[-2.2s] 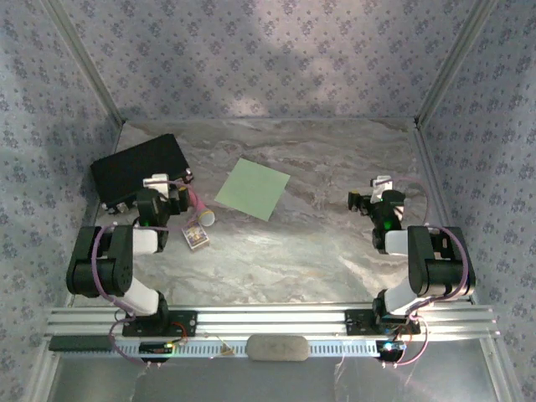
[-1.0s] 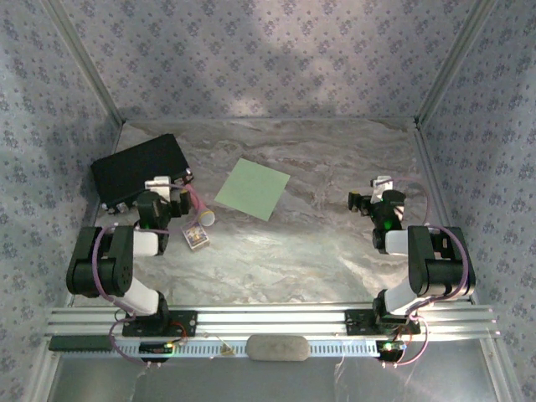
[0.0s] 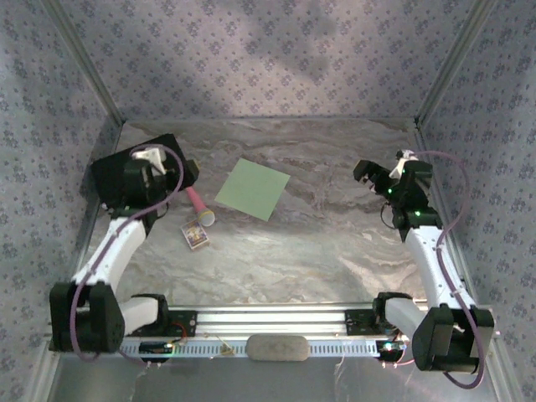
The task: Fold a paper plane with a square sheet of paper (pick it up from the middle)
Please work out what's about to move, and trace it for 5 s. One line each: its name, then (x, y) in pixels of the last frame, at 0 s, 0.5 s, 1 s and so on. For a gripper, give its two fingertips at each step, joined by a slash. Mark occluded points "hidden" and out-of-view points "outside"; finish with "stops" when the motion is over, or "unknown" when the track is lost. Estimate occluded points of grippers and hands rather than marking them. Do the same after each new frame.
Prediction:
green square paper sheet: (253, 188) (253, 188) (253, 188) (260, 193) (275, 213) (276, 221) (275, 225) (275, 235) (276, 242) stops
robot's left gripper: (168, 173)/(193, 164) (235, 178)/(257, 175) (243, 190)/(265, 188) (249, 197)/(271, 194) (267, 221)/(292, 218) (269, 209)/(293, 212) (272, 215)/(295, 217) (270, 233)/(296, 229) (266, 225)/(293, 225) (264, 229)/(291, 231) (262, 237)/(290, 238)
robot's right gripper: (361, 165)/(384, 177) (335, 188)/(356, 201) (327, 207)/(346, 219) (331, 212)/(352, 225) (329, 223)/(350, 238) (329, 234)/(351, 250) (331, 236)/(352, 253) (335, 230)/(355, 247) (339, 227)/(358, 245) (336, 227)/(355, 245) (332, 223)/(351, 240)

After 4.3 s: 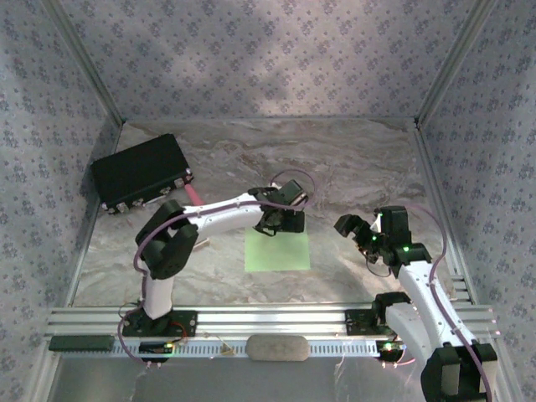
robot's left gripper: (269, 224)/(295, 225) (262, 234)/(290, 234) (259, 239)/(288, 239) stops

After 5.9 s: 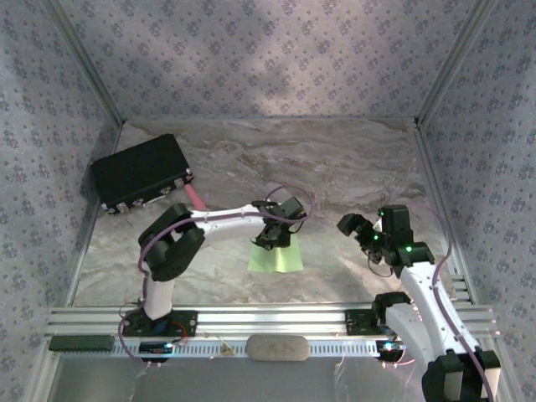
green square paper sheet: (275, 242) (291, 230) (302, 230) (301, 232) (298, 236) (293, 238) stops
robot's left gripper: (269, 240)/(280, 240) (285, 227)/(294, 226) (299, 224)/(306, 221) (293, 230)/(301, 226) (287, 236)/(296, 232) (278, 237)/(293, 233) (275, 237)/(289, 234) stops
robot's right gripper: (341, 225)/(360, 244) (344, 225)/(362, 243) (347, 222)/(362, 237) (334, 222)/(346, 233) (328, 225)/(344, 239) (329, 227)/(341, 236) (323, 232)/(333, 239) stops

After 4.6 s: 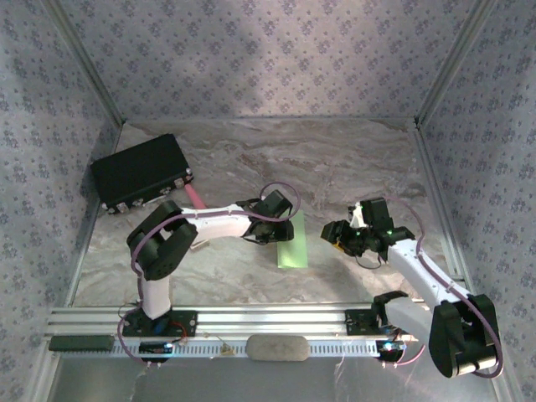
robot's right gripper: (322, 236)/(332, 243) (322, 235)/(333, 242) (322, 236)/(333, 243) (322, 236)/(333, 244) (322, 236)/(333, 244) (320, 237)/(331, 245) (317, 239)/(328, 246) (316, 240)/(327, 247) (316, 242)/(325, 248) (315, 241)/(315, 241) (306, 237)/(306, 237)

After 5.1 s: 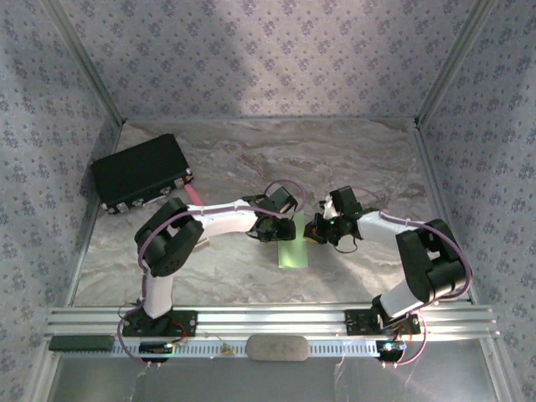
robot's left gripper: (273, 238)/(288, 237) (273, 239)/(288, 238) (273, 236)/(290, 235) (275, 222)/(276, 221) (287, 227)/(287, 227) (280, 234)/(280, 234) (283, 227)/(283, 227) (280, 226)/(280, 226) (280, 223)/(280, 223) (278, 221)/(278, 221) (274, 215)/(274, 215)

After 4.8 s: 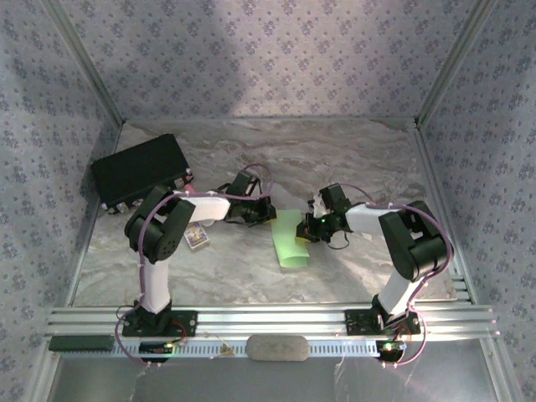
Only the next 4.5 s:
robot's left gripper: (274, 217)/(274, 217) (274, 211)/(274, 211) (269, 199)/(269, 199) (280, 216)/(280, 216) (284, 236)/(284, 236) (279, 242)/(280, 242) (284, 242)/(284, 242) (280, 251)/(281, 251) (284, 251)/(284, 251) (280, 258)/(280, 258)

